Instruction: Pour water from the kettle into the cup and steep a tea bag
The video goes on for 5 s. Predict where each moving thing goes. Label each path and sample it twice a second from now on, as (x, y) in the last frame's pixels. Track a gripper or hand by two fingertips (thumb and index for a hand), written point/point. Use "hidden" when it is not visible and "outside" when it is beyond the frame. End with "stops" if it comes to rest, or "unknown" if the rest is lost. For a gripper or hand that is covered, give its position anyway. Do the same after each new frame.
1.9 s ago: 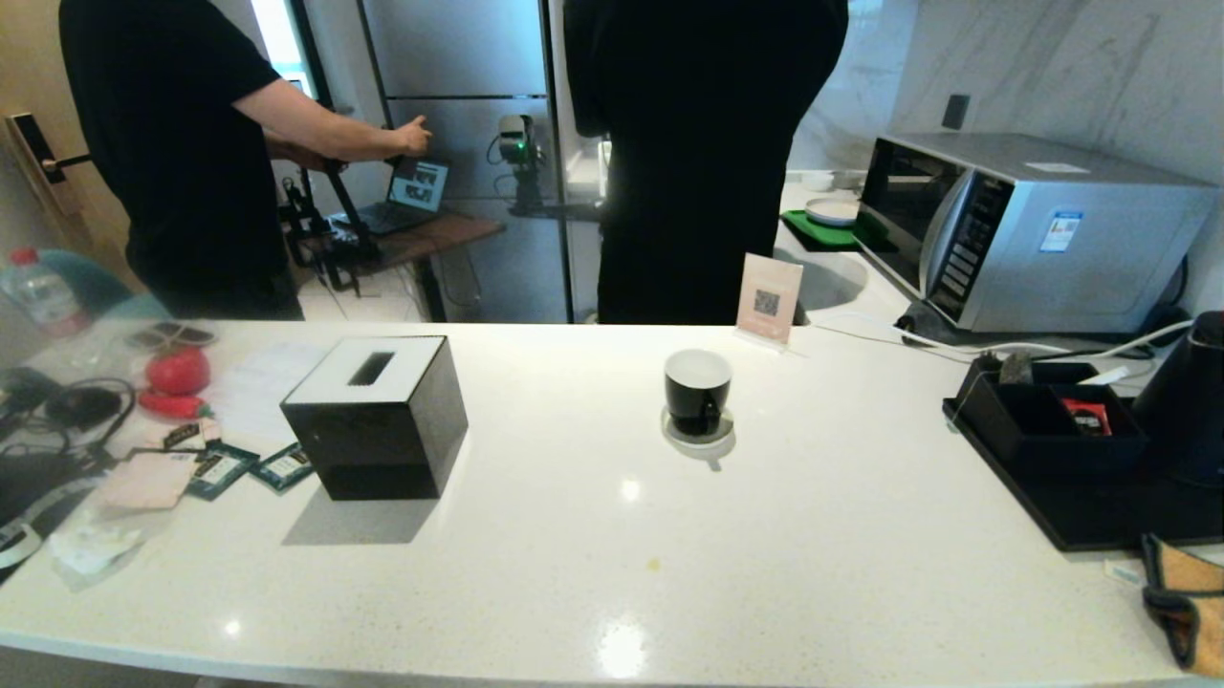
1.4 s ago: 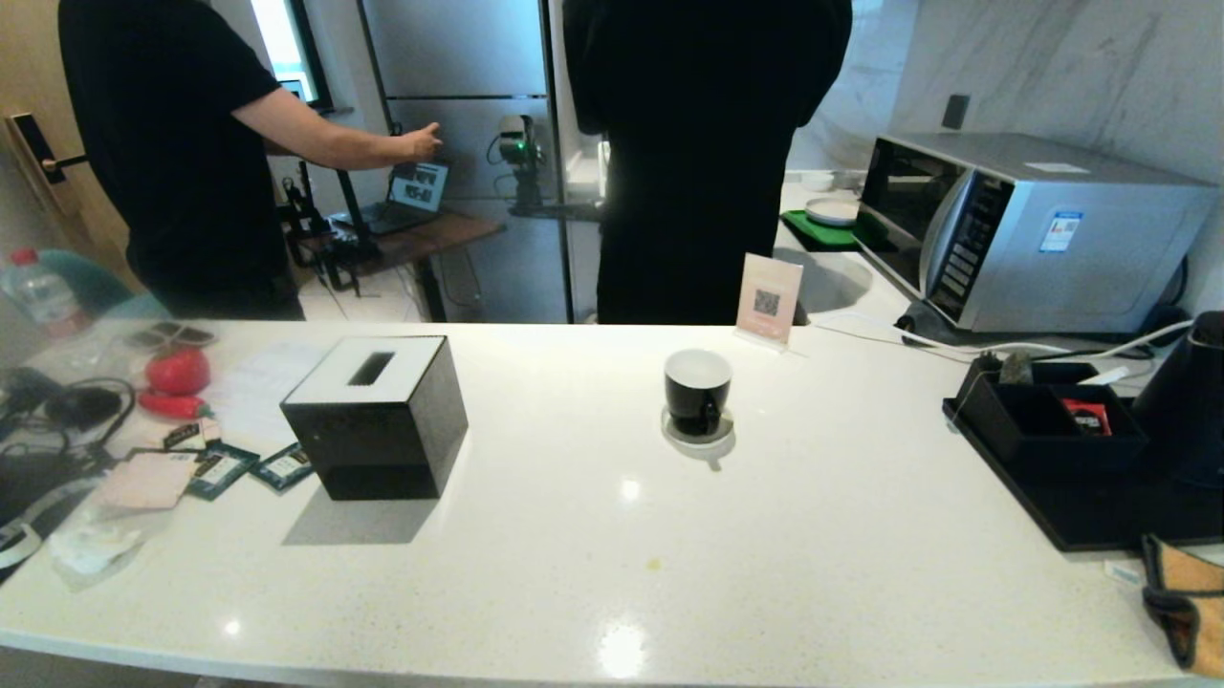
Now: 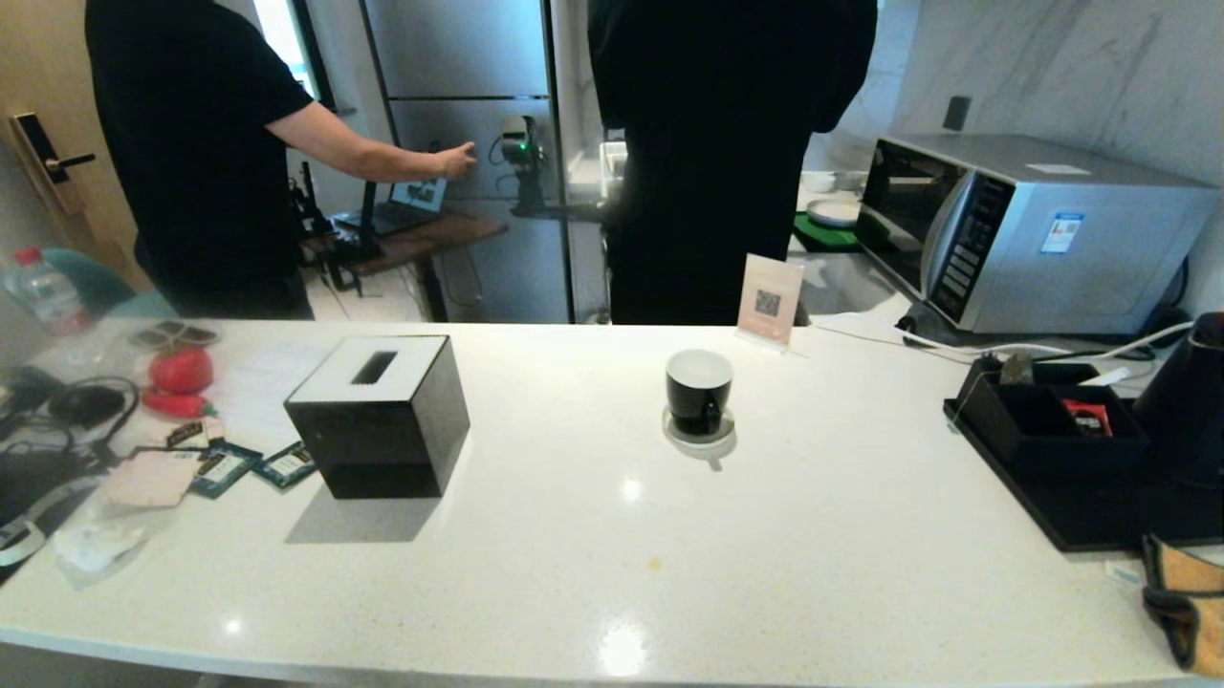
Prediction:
black electric kettle: (1197, 398) (1157, 399) (1111, 398) (1062, 396) (1046, 396) stops
hand on the right: (463, 153)/(474, 143) (440, 157)/(451, 149) (419, 159)/(431, 152) (399, 160)/(412, 154) (390, 157)/(404, 151) (381, 148)/(395, 142) (365, 140)/(375, 130) (360, 142)/(367, 134) (365, 148)/(372, 141) (373, 157)/(381, 150) (380, 164)/(388, 156)

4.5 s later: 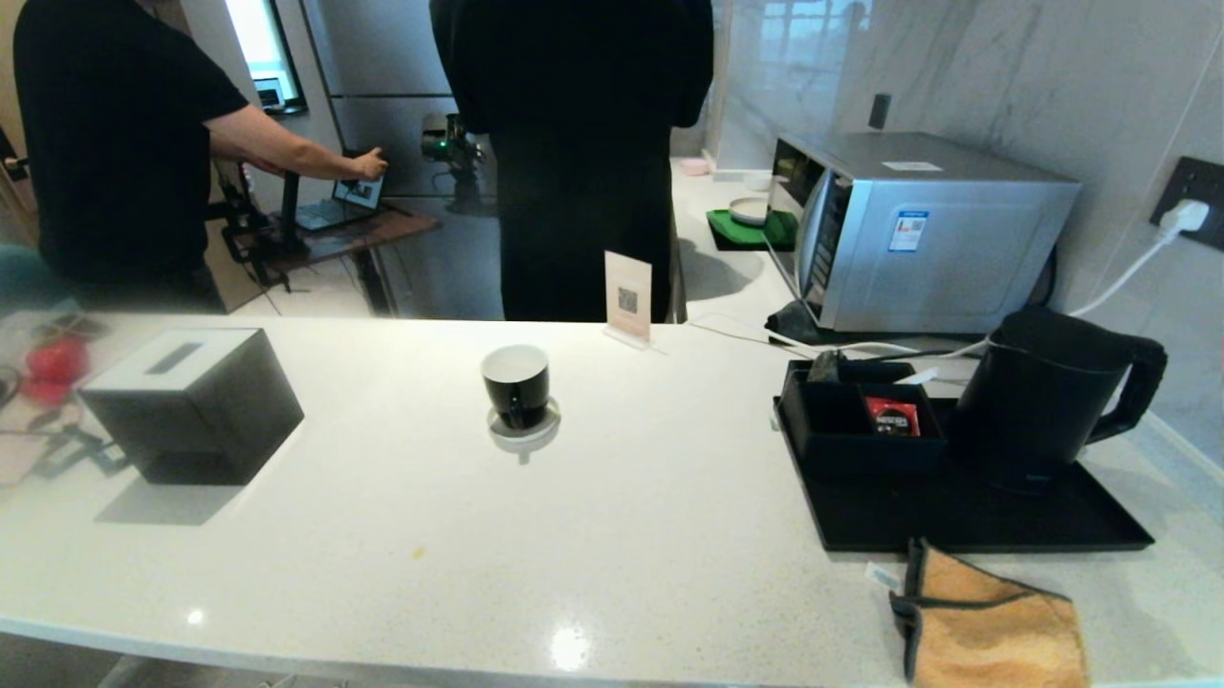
hand on the right: (373, 157)/(381, 149) (379, 163)/(388, 156) (386, 170)/(395, 162) (390, 174)/(400, 165) (390, 174)/(400, 166) (390, 169)/(398, 161) (371, 157)/(380, 148) (350, 145)/(360, 136) (338, 139)/(349, 131) (348, 154)/(361, 147) (356, 164)/(370, 158)
robot's right gripper: outside outside outside (1166, 424)/outside (1140, 406)/outside (1125, 402)/outside (1120, 392)/(1220, 406) (1112, 378)/(1208, 391) (1090, 366)/(1181, 378) (1075, 359)/(1162, 371) (1076, 350)/(1162, 362)

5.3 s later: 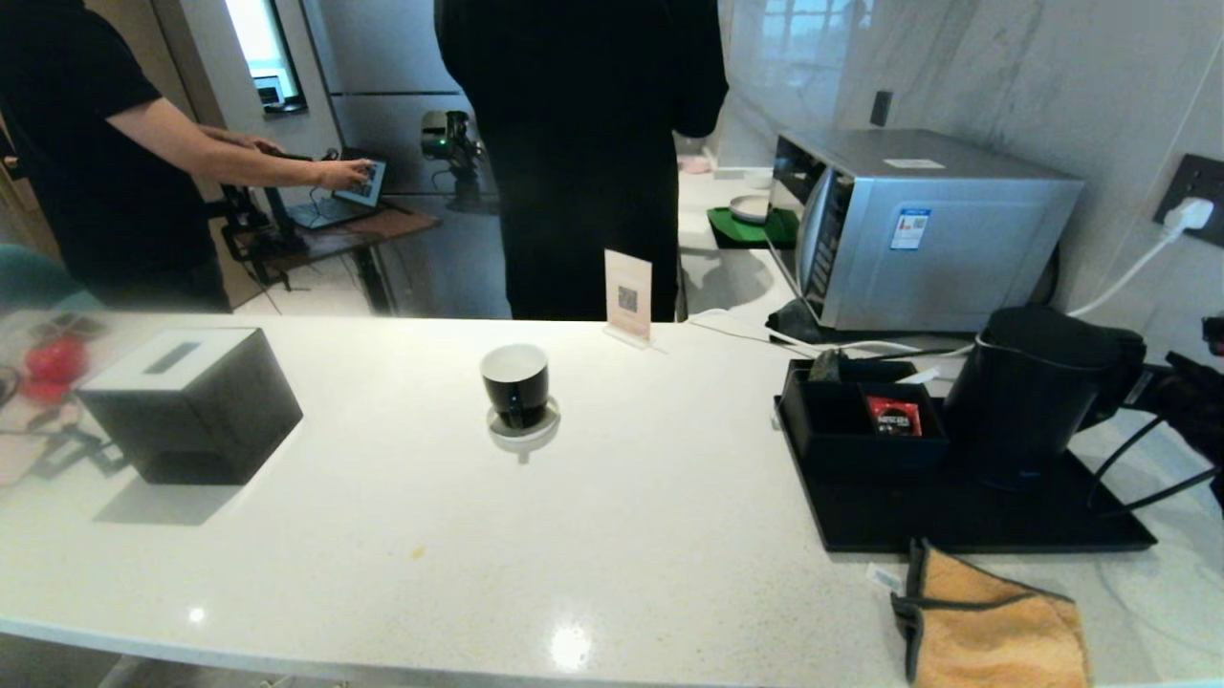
black electric kettle: (1033, 392) (1034, 390) (1035, 388) (1039, 382) (1050, 378) (1076, 379) (1100, 389) (1116, 399) (1122, 409) (1124, 420) (1121, 434)
hand on the right: (360, 168)/(373, 162) (364, 177)/(379, 172) (369, 185)/(384, 182) (371, 185)/(386, 182) (371, 185)/(386, 183) (352, 165)/(366, 159) (351, 150)/(362, 141) (358, 146)/(367, 137) (363, 149)/(371, 139) (366, 152)/(374, 143) (372, 160)/(380, 148)
hand on the left: (268, 147)/(283, 151) (271, 148)/(286, 152) (273, 149)/(289, 153) (276, 149)/(291, 153) (277, 149)/(293, 153) (255, 145)/(269, 149) outside outside outside (268, 162)/(281, 172) (280, 167)/(292, 178)
robot's right gripper: (1075, 348)/(1161, 361) (1089, 352)/(1131, 358) (1094, 347)/(1115, 350) (1103, 334)/(1125, 337) (1121, 333)/(1144, 336) (1159, 335)/(1184, 339) (1202, 343)/outside outside outside outside outside

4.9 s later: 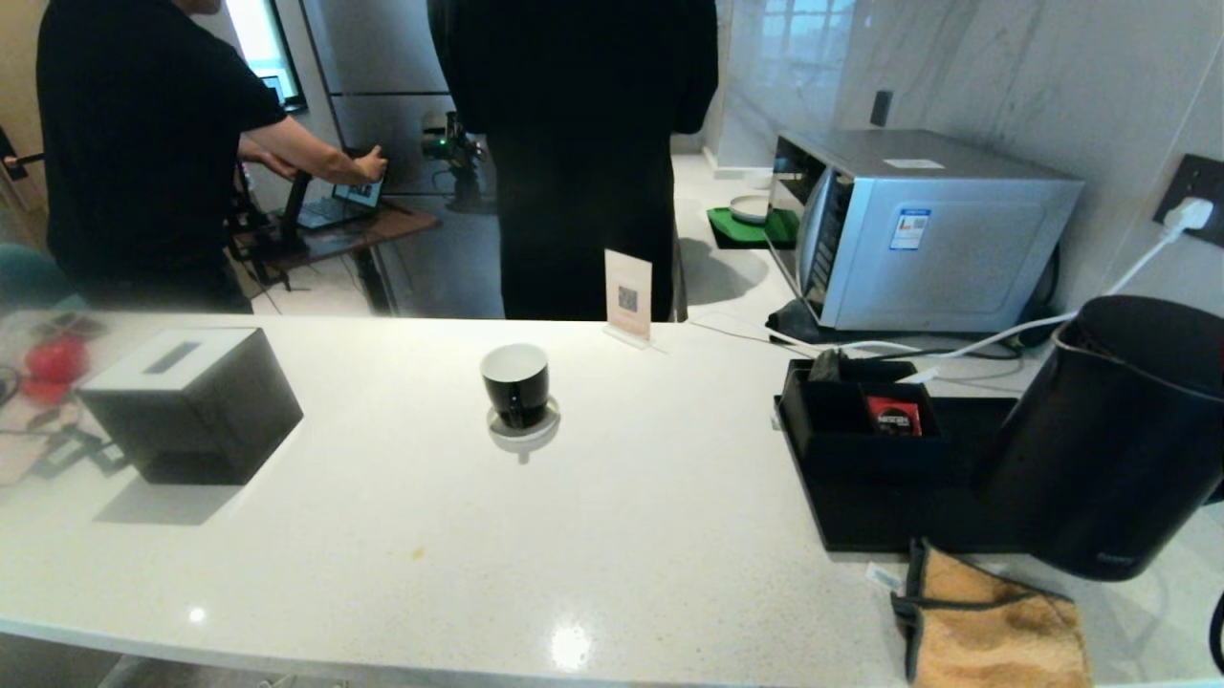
black electric kettle: (1121, 434) (1121, 434) (1121, 435) (1119, 437) (1115, 438) (1113, 441) (1115, 443) (1109, 444) (1096, 445) (1046, 407) (990, 364)
hand on the right: (371, 159)/(379, 147) (378, 166)/(386, 154) (385, 170)/(395, 161) (411, 168)/(419, 159) (432, 153)/(439, 144) (427, 136)/(433, 126) (419, 127)/(425, 116) (421, 122)/(426, 109) (426, 117)/(428, 104) stops
hand on the left: (279, 166)/(291, 178) (288, 170)/(300, 181) (294, 173)/(305, 185) (321, 172)/(333, 184) (345, 167)/(355, 178) (337, 161)/(347, 170) (329, 159)/(340, 168) (335, 159)/(347, 168) (345, 159)/(356, 168) stops
robot's right gripper: outside outside outside outside outside outside outside outside outside (1173, 342)/(1204, 345) (1076, 291)/(1104, 293)

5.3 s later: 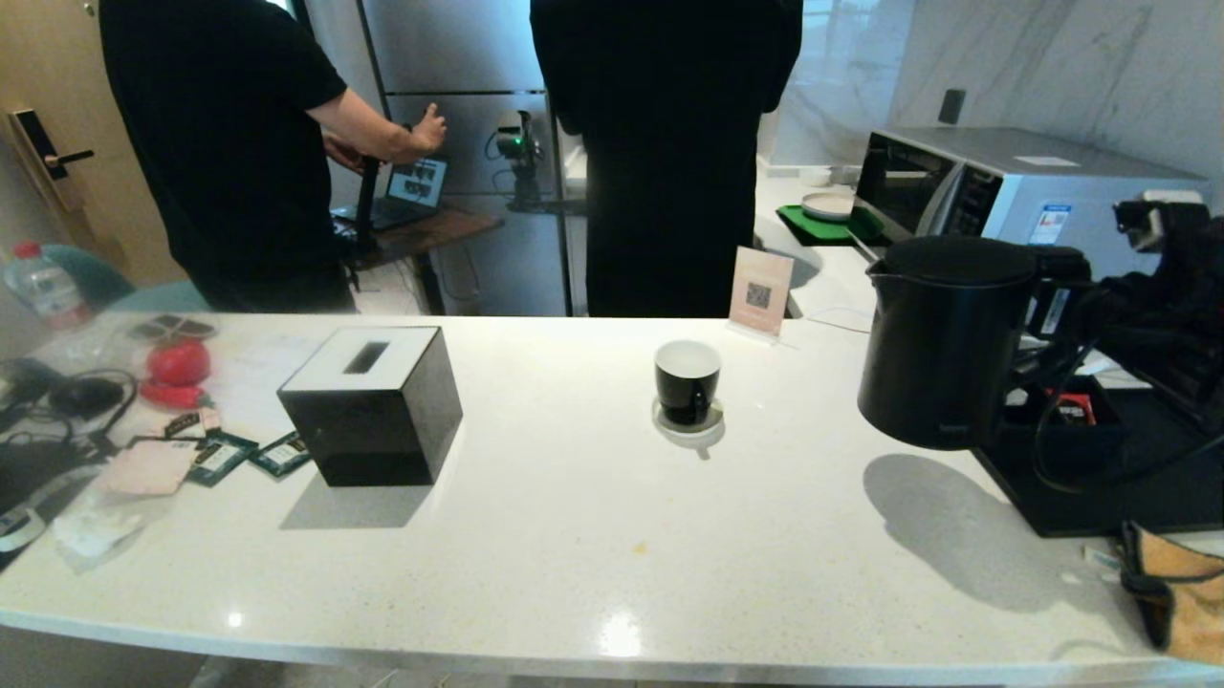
black electric kettle: (960, 340) (882, 323) (832, 315) (817, 312) (810, 313) (803, 315) (797, 318) stops
hand on the right: (432, 117)/(434, 103) (434, 118)/(436, 105) (429, 115)/(431, 102) (428, 113)/(429, 100) (432, 113)/(430, 99) (432, 113)/(430, 99) (434, 114)/(432, 102) (435, 116)/(434, 105) (436, 117)/(434, 105) (429, 109)/(427, 96) (413, 97)/(410, 82)
robot's right gripper: (1034, 279)/(1061, 280) (949, 264)/(973, 263) (892, 245)/(915, 242) (875, 248)/(896, 243) (864, 244)/(884, 238) (849, 242)/(868, 233) (834, 242)/(852, 231) (826, 239)/(843, 226) (817, 237)/(833, 222) (811, 237)/(826, 222) (808, 235)/(822, 220)

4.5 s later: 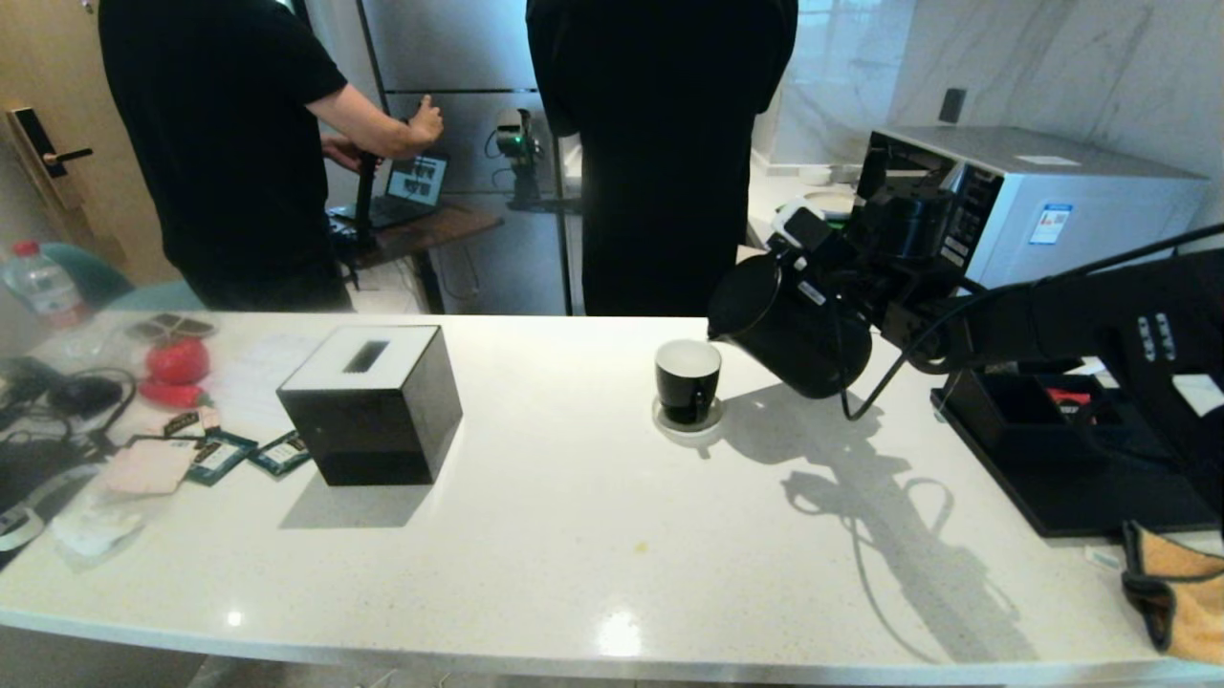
hand on the right: (428, 109)/(426, 96) (412, 96)/(409, 81) (402, 110)/(409, 99) (385, 124)/(396, 116) (363, 137)/(374, 130) (345, 150)/(355, 144) (344, 164)/(353, 159) (354, 175)/(365, 172) (364, 186)/(377, 186) (370, 194)/(384, 195) (367, 196)/(382, 195)
hand on the left: (352, 153)/(361, 164) (339, 155)/(351, 164) outside outside outside outside (361, 203)/(377, 210) outside outside outside outside

